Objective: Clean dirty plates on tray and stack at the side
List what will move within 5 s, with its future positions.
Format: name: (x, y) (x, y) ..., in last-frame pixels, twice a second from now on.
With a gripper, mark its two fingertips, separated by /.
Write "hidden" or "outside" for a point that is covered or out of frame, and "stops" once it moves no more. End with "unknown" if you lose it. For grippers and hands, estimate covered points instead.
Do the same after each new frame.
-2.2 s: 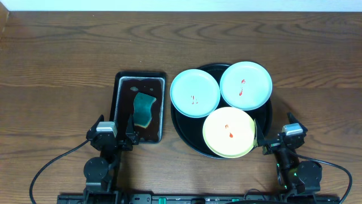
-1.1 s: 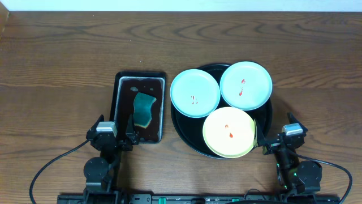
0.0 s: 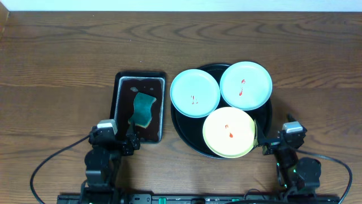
green and yellow sponge: (144, 110) (144, 110) (144, 110) (144, 110) (144, 110) (143, 111) (143, 111) (140, 107) (144, 104) (150, 109) (152, 108)
robot's left gripper: (110, 119)/(136, 119) (108, 120)/(135, 118) (114, 104)/(140, 102) (128, 94)/(148, 94) (142, 105)/(155, 105) (141, 105)/(152, 105) (146, 106)/(147, 106) (142, 99)/(143, 98) (147, 96)/(149, 96) (152, 104)/(153, 104) (157, 106)/(158, 106)
robot's right gripper: (256, 121)/(286, 115) (256, 111)/(285, 107) (252, 105)/(280, 101) (250, 104)/(278, 101) stops

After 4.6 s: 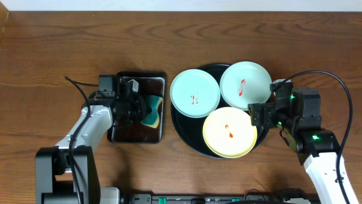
green and yellow sponge: (152, 111) (152, 107) (152, 104) (153, 100) (147, 93) (146, 91) (147, 98) (148, 108) (153, 111) (180, 107) (223, 113)
robot's left gripper: (152, 105)/(154, 105) (159, 107)/(160, 107) (162, 107)/(163, 106) (153, 94)/(155, 94) (145, 87)/(146, 87) (144, 86)/(144, 86) (143, 87)/(144, 87) (156, 100)/(158, 100) (149, 108)/(151, 108) (188, 100)/(190, 100) (233, 114)/(235, 114)
robot's right gripper: (249, 106)/(276, 102) (249, 106)/(276, 102) (249, 106)/(276, 102) (249, 106)/(276, 102) (249, 106)/(276, 102) (249, 106)/(276, 103) (247, 111)/(272, 109) (247, 121)/(259, 120) (249, 121)/(252, 121) (249, 125)/(249, 125) (249, 125)/(249, 125)

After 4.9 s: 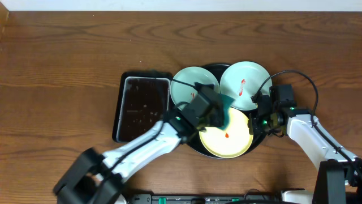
green and yellow sponge: (223, 112) (223, 122) (222, 117) (232, 124) (217, 124) (212, 119) (209, 113) (206, 107) (190, 107) (172, 108) (153, 109)
robot's left gripper: (230, 111)/(231, 111) (231, 125)/(233, 125) (226, 116)/(227, 116) (239, 124)/(240, 124) (219, 124)/(221, 124) (229, 119)/(230, 119) (221, 125)/(222, 126) (215, 108)/(217, 109) (160, 94)/(161, 94) (145, 102)/(164, 99) (143, 111)/(162, 109)

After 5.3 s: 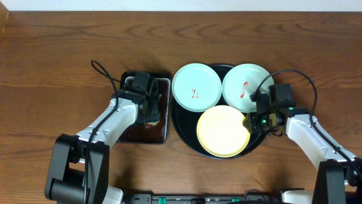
yellow plate: (223, 131) (223, 131) (223, 131) (223, 131) (223, 131) (223, 131) (223, 131) (224, 129) (228, 119) (231, 110) (234, 100)
robot's left gripper: (148, 113)/(158, 111) (143, 114)/(159, 112) (143, 116)/(158, 114) (152, 116)/(153, 116) (142, 109)/(163, 107) (145, 100)/(164, 97) (145, 103)/(164, 100) stops
robot's right gripper: (244, 124)/(251, 123) (244, 124)/(251, 123) (244, 124)/(251, 123) (244, 124)/(251, 123) (244, 124)/(251, 123) (244, 123)/(251, 123) (244, 125)/(250, 125) (246, 127)/(246, 127) (246, 126)/(246, 126) (268, 98)/(268, 98) (254, 94)/(254, 94)

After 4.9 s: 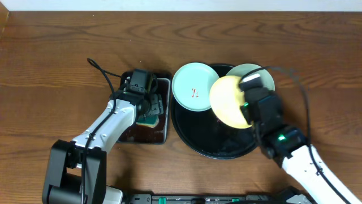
yellow plate: (234, 102) (232, 94) (231, 90) (254, 85) (303, 90) (321, 98) stops
mint plate with red streak: (248, 88) (248, 88) (248, 88) (248, 88) (248, 88) (248, 88) (248, 88) (248, 88) (248, 91) (246, 103) (244, 113)
robot's right gripper: (258, 93)/(258, 93) (254, 91)/(254, 91) (254, 86)/(254, 86) (274, 87)/(274, 87) (332, 106)/(332, 106) (332, 112)/(336, 122) (305, 87)/(317, 99) (267, 86)/(281, 89) (270, 88)/(271, 88) (275, 95)/(275, 95) (270, 113)/(270, 113)

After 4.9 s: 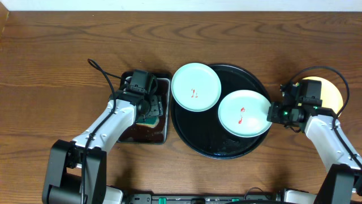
green and yellow sponge: (148, 113) (148, 112) (148, 112) (149, 112) (150, 112) (147, 104) (144, 97) (145, 90) stops
robot's left gripper: (144, 106)/(163, 104) (151, 110)/(157, 109) (144, 108)/(162, 106) (147, 104)/(157, 103) (154, 105)/(156, 105) (153, 99)/(155, 98) (146, 89)/(147, 88) (146, 81)/(147, 81) stops

